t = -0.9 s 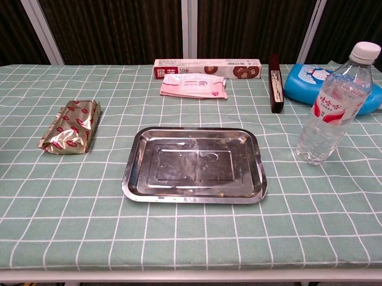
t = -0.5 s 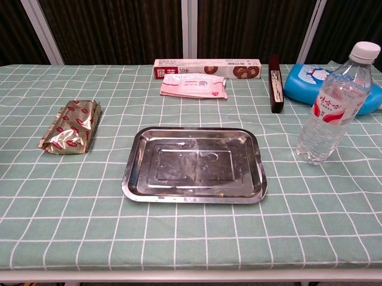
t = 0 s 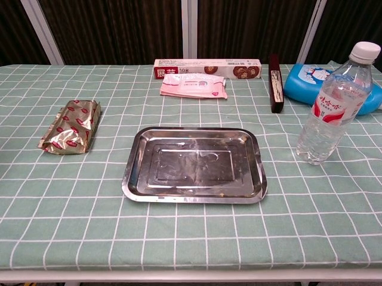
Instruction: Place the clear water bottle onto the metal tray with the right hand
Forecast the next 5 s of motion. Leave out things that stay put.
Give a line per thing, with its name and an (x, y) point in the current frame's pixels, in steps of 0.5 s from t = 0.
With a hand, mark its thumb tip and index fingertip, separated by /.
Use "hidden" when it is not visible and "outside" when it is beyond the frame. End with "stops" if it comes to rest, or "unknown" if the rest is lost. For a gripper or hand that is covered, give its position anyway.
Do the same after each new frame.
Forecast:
clear water bottle: (336, 107) (336, 107) (336, 107) (334, 106) (332, 104) (322, 76) (309, 54) (287, 24) (306, 40) (274, 46) (284, 41)
right robot hand: outside outside (345, 133)/(348, 80) (318, 133)/(318, 83) (305, 125)/(310, 91) (291, 92)/(299, 69) (278, 72)/(285, 50) (259, 28)/(267, 12) (275, 52)/(285, 32) (245, 62)/(254, 41) (253, 55)/(262, 35)

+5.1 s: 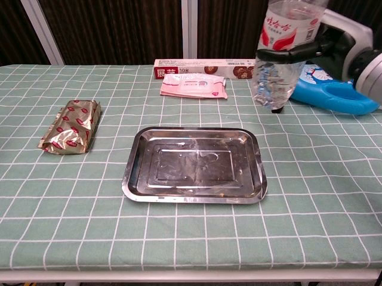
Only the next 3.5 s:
clear water bottle: (288, 40) (277, 51) (238, 90) (221, 108) (217, 117) (219, 121) stops
right robot hand: (257, 54)/(266, 33) (246, 64)/(255, 43) (211, 109)/(218, 85) (194, 136)/(200, 101) (193, 145)/(188, 101) (227, 148)/(211, 87) (270, 148)/(243, 85) outside

